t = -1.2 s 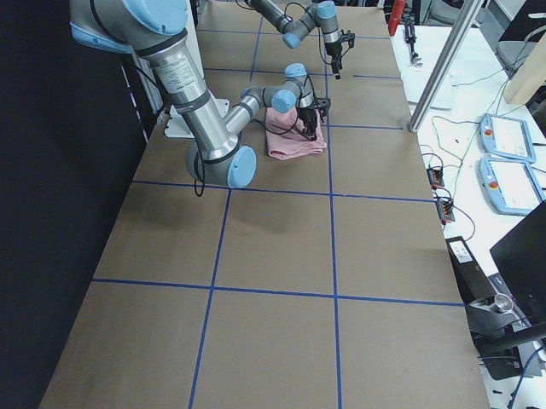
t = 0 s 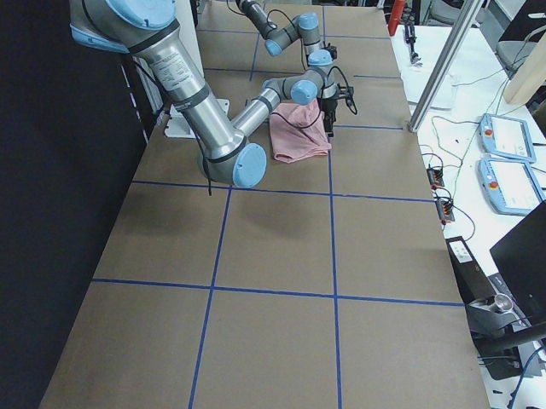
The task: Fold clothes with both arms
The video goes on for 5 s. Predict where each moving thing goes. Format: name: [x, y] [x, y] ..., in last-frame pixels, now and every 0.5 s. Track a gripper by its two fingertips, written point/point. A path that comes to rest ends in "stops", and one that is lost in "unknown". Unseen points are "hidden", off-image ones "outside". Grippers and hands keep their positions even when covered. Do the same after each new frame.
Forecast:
robot's left gripper: [321, 86]/[322, 93] [311, 99]/[313, 102] [307, 103]/[308, 106] [307, 105]/[307, 105] [317, 98]/[317, 98] [322, 89]/[322, 95] [330, 49]/[325, 57] [331, 8]/[323, 17] [313, 2]/[308, 9] outside/[304, 1] outside
robot's right gripper: [333, 125]/[331, 137] [334, 123]/[332, 137] [334, 125]/[332, 139] [334, 125]/[331, 139] [334, 126]/[331, 140] [336, 126]/[334, 140] [344, 145]/[346, 161] [340, 198]/[348, 219] [299, 259]/[300, 287] [285, 278]/[285, 309] [281, 283]/[281, 316]

